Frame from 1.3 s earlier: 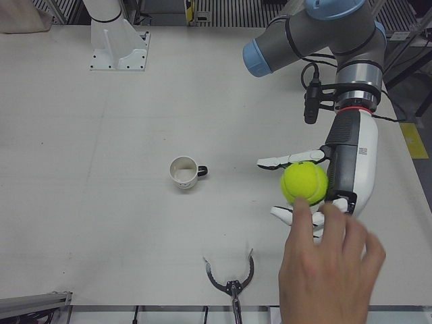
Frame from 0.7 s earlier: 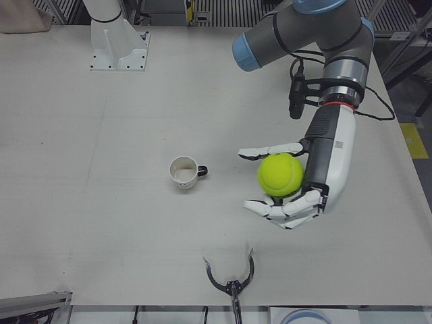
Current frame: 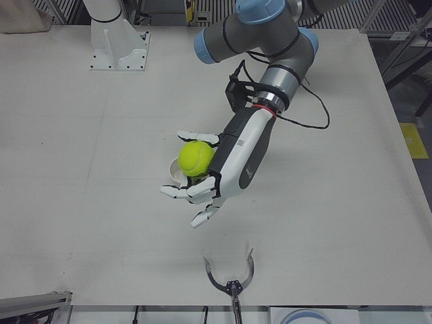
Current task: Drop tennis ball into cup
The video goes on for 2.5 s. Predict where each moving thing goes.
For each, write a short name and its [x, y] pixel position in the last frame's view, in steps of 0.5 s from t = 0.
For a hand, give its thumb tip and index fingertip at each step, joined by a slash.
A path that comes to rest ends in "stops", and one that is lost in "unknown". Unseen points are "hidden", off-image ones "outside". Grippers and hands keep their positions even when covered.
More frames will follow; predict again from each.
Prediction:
yellow tennis ball: [196, 159] [175, 152] [171, 153] [174, 159] [180, 167] [185, 175]
robot hand: [178, 134]/[161, 189] [162, 122]/[146, 177] [156, 119]/[147, 190] [164, 132]/[167, 219] [177, 152]/[195, 252] [191, 173]/[222, 285]

